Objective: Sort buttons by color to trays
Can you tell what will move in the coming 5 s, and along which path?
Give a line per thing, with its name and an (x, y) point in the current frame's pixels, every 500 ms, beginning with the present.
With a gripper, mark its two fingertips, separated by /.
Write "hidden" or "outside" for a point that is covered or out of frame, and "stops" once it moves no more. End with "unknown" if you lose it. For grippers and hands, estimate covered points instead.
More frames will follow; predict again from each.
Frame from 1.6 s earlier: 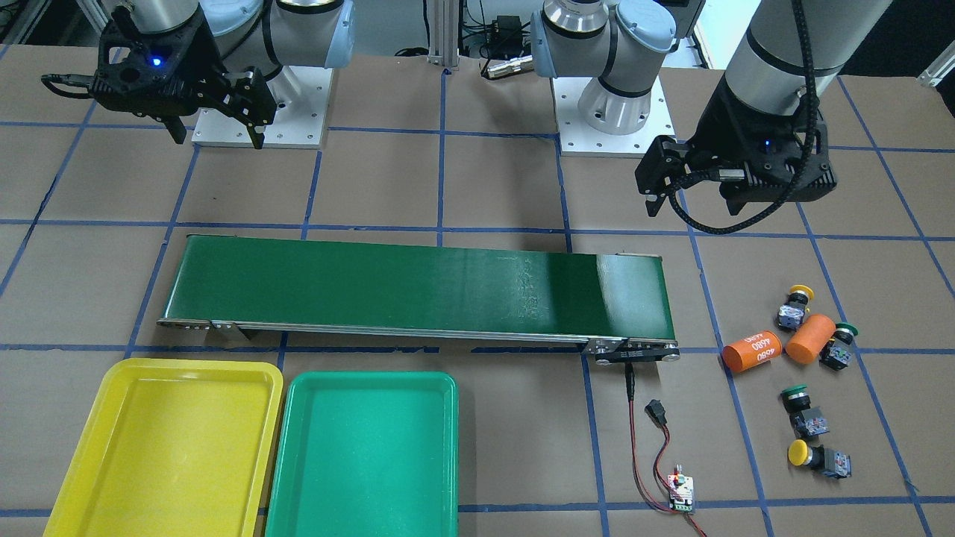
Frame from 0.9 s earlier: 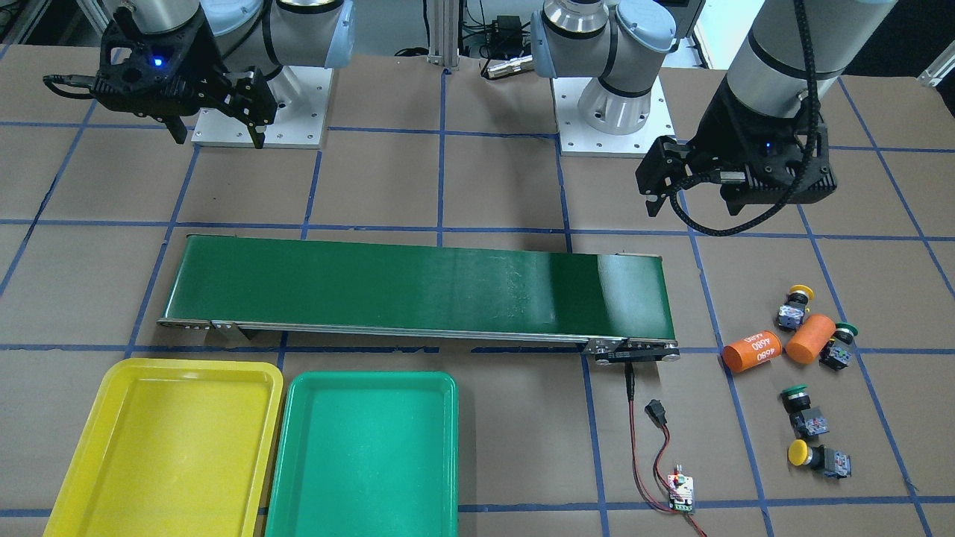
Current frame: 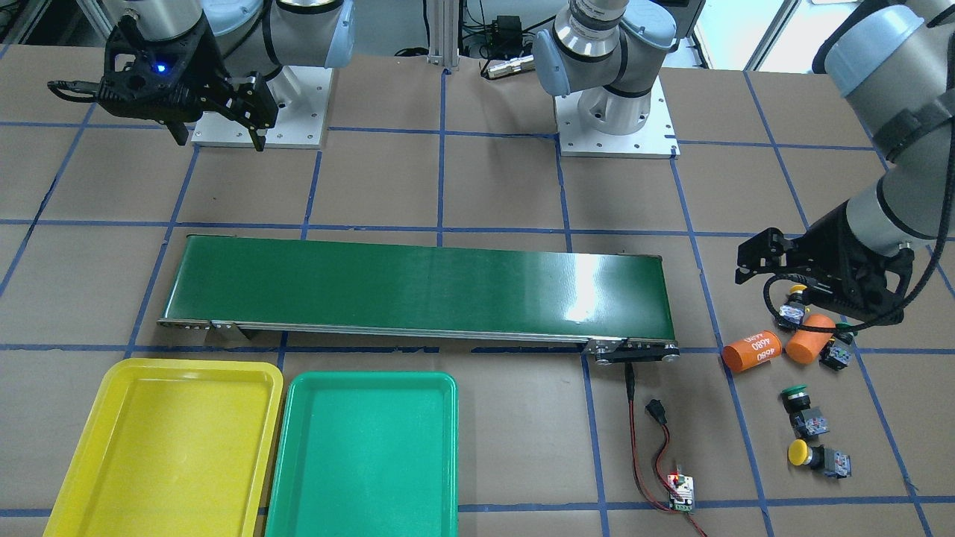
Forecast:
orange cylinder with white lettering: (752, 352) (752, 352) (752, 352) (734, 341) (701, 322) (669, 303) (645, 293) (628, 289) (613, 285) (603, 285) (594, 285)
robot's left gripper: (800, 296)/(739, 277) (795, 341)/(749, 303) (776, 369)/(742, 323) (769, 371)/(742, 333) (768, 361)/(749, 336) (694, 323)/(681, 297) (645, 298)/(635, 273) (644, 303)/(627, 264) (731, 317)/(692, 271) (848, 347)/(790, 313) (865, 386)/(811, 374)

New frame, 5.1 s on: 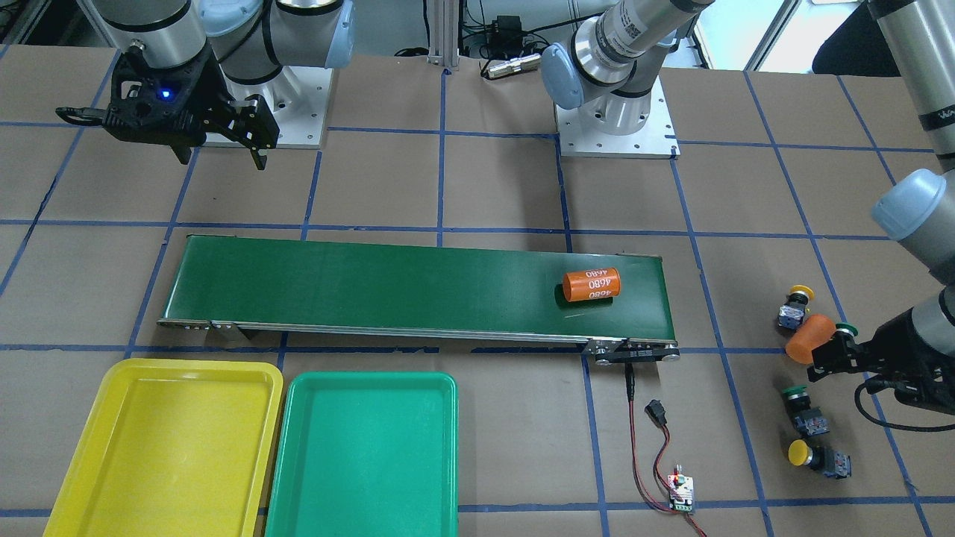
orange cylinder with white lettering: (591, 285) (578, 284) (566, 283) (555, 283) (544, 283) (533, 283) (522, 282) (511, 282) (500, 282) (489, 281) (479, 280)
green push button: (804, 412) (804, 412) (804, 412) (804, 412) (803, 411) (801, 408) (796, 404) (740, 367) (657, 309) (622, 293) (607, 290)
robot's left gripper: (859, 390)/(807, 383) (838, 404)/(789, 402) (827, 416)/(778, 414) (823, 422)/(775, 419) (821, 423)/(774, 420) (805, 425)/(780, 423) (807, 423)/(784, 422) (762, 394)/(737, 392) (668, 329)/(643, 327) (635, 301)/(611, 300) (629, 302)/(596, 302)

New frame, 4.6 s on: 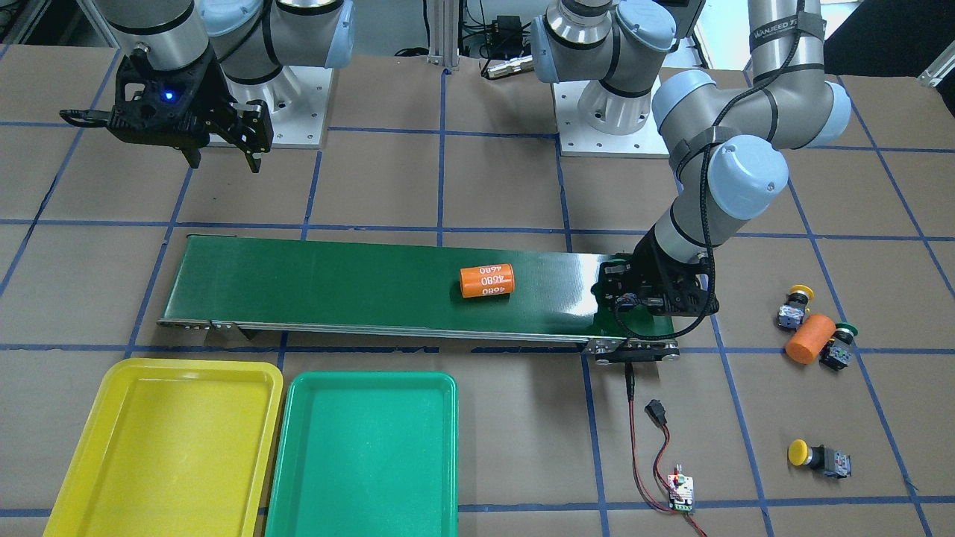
orange cylinder with white lettering: (486, 280) (477, 280) (467, 280) (458, 280) (446, 280) (434, 279) (424, 280) (414, 280) (404, 279) (394, 279) (384, 279)
green push button: (616, 291) (605, 290) (593, 290) (582, 289) (571, 289) (560, 289) (550, 288) (540, 288) (530, 288) (520, 288) (511, 286)
plain orange cylinder: (810, 339) (810, 339) (810, 339) (810, 339) (810, 339) (810, 339) (810, 339) (789, 329) (747, 310) (702, 295) (651, 291)
robot's left gripper: (631, 301)/(608, 301) (634, 302)/(595, 304) (702, 303)/(644, 300) (797, 309)/(745, 288) (827, 333)/(783, 298) (831, 359)/(788, 322) (818, 362)/(783, 330) (812, 355)/(790, 334) (783, 335)/(764, 309) (683, 313)/(674, 286) (634, 308)/(630, 283)

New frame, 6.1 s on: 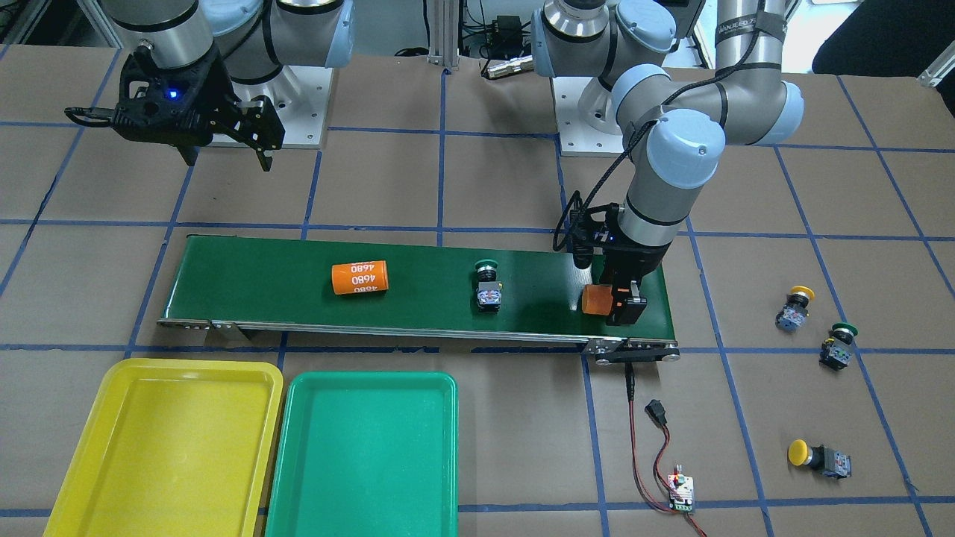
orange cylinder with white lettering: (360, 277) (349, 277) (339, 276) (327, 275) (315, 275) (303, 274) (293, 274) (282, 274) (270, 274) (258, 273) (247, 272)
green push button: (488, 285) (478, 285) (467, 285) (456, 284) (444, 284) (433, 283) (423, 283) (412, 282) (400, 282) (389, 282) (378, 281)
plain orange cylinder: (610, 300) (600, 300) (590, 300) (579, 299) (568, 299) (557, 298) (546, 298) (536, 297) (523, 296) (512, 295) (501, 295)
yellow push button: (794, 307) (794, 307) (794, 307) (794, 307) (794, 307) (794, 307) (795, 305) (797, 303) (716, 297) (653, 293) (627, 291)
robot's left gripper: (611, 320)/(605, 286) (639, 318)/(626, 275) (758, 305)/(722, 258) (834, 319)/(787, 283) (830, 337)/(783, 311) (817, 326)/(772, 303) (802, 321)/(774, 306) (799, 316)/(778, 306) (721, 310)/(698, 304) (639, 293)/(616, 290) (625, 287)/(602, 285)
robot's right gripper: (266, 170)/(197, 165) (268, 171)/(199, 166) (268, 174)/(199, 168) (268, 177)/(200, 172) (274, 203)/(207, 199) (320, 230)/(254, 230) (362, 255)/(300, 255) (382, 262)/(323, 264) (408, 272)/(351, 277) (416, 283)/(360, 288) (396, 287)/(349, 287)

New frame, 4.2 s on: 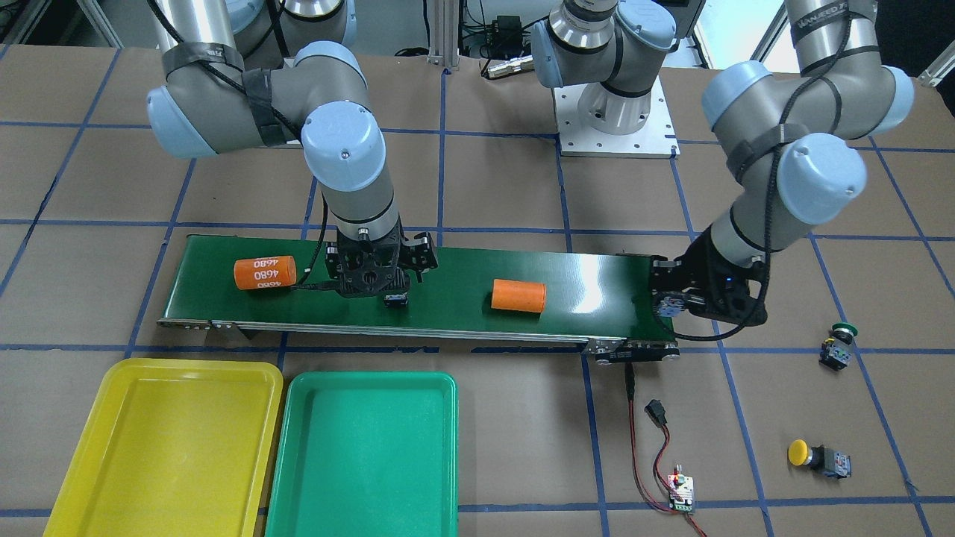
orange cylinder with white lettering: (264, 273) (253, 272) (242, 272) (232, 271) (221, 271) (211, 270) (200, 269) (189, 269) (177, 268) (155, 276) (128, 291)
green push button: (395, 282) (384, 281) (373, 281) (362, 312) (350, 351) (339, 390) (334, 405) (330, 417) stops
plain orange cylinder: (518, 295) (507, 295) (497, 295) (487, 295) (476, 294) (466, 294) (455, 293) (444, 293) (433, 291) (422, 291) (412, 291)
yellow push button: (668, 294) (642, 292) (616, 290) (603, 288) (592, 287) (581, 285) (570, 285) (560, 285) (549, 284) (538, 283) (528, 283)
green push button: (839, 346) (839, 346) (839, 346) (839, 346) (839, 346) (839, 346) (839, 346) (839, 346) (793, 331) (735, 317) (684, 307)
robot's left gripper: (680, 304)/(655, 299) (630, 285)/(606, 283) (628, 295)/(603, 293) (697, 304)/(640, 299) (818, 330)/(764, 311) (878, 346)/(828, 320) (867, 358)/(821, 332) (845, 356)/(824, 344) (814, 339)/(792, 330) (704, 307)/(681, 304) (648, 302)/(625, 303)
robot's right gripper: (415, 279)/(359, 284) (409, 287)/(355, 290) (387, 286)/(354, 284) (380, 293)/(356, 290) (359, 342)/(332, 340) (355, 405)/(330, 403) (337, 420)/(311, 417) (342, 420)/(298, 417) (337, 396)/(272, 392) (294, 290)/(223, 282) (280, 225)/(206, 216)

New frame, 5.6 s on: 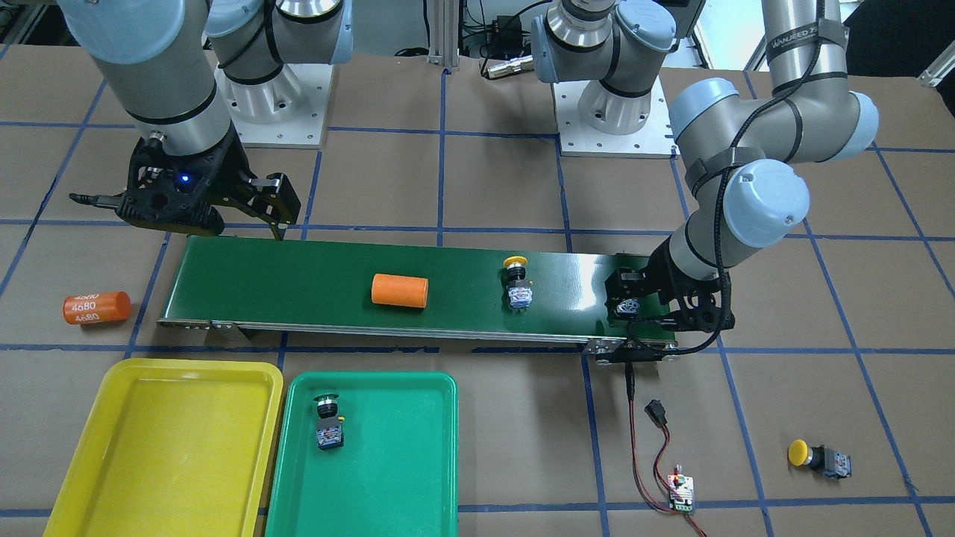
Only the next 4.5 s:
plain orange cylinder: (400, 291) (389, 290) (378, 290) (368, 289) (360, 289) (346, 288) (336, 288) (326, 288) (315, 287) (304, 286)
yellow push button: (516, 283) (506, 283) (496, 282) (487, 282) (479, 282) (467, 280) (457, 280) (446, 279) (436, 279) (427, 279)
green push button: (627, 297) (615, 296) (604, 295) (593, 294) (585, 294) (573, 292) (563, 292) (552, 292) (542, 292) (533, 291)
yellow push button: (819, 458) (819, 458) (819, 458) (819, 458) (819, 458) (816, 453) (787, 417) (758, 380) (705, 335) (645, 288)
robot's left gripper: (657, 300)/(617, 301) (747, 343)/(688, 337) (847, 429)/(787, 398) (858, 480)/(816, 424) (849, 491)/(818, 434) (831, 488)/(805, 438) (813, 459)/(798, 434) (773, 396)/(752, 377) (708, 337)/(683, 329) (653, 284)/(629, 286)
robot's right gripper: (280, 237)/(209, 228) (278, 238)/(207, 230) (280, 234)/(209, 226) (278, 233)/(207, 223) (282, 234)/(214, 225) (285, 234)/(218, 225) (294, 235)/(227, 227) (339, 254)/(273, 251) (375, 262)/(314, 264) (418, 277)/(360, 278)

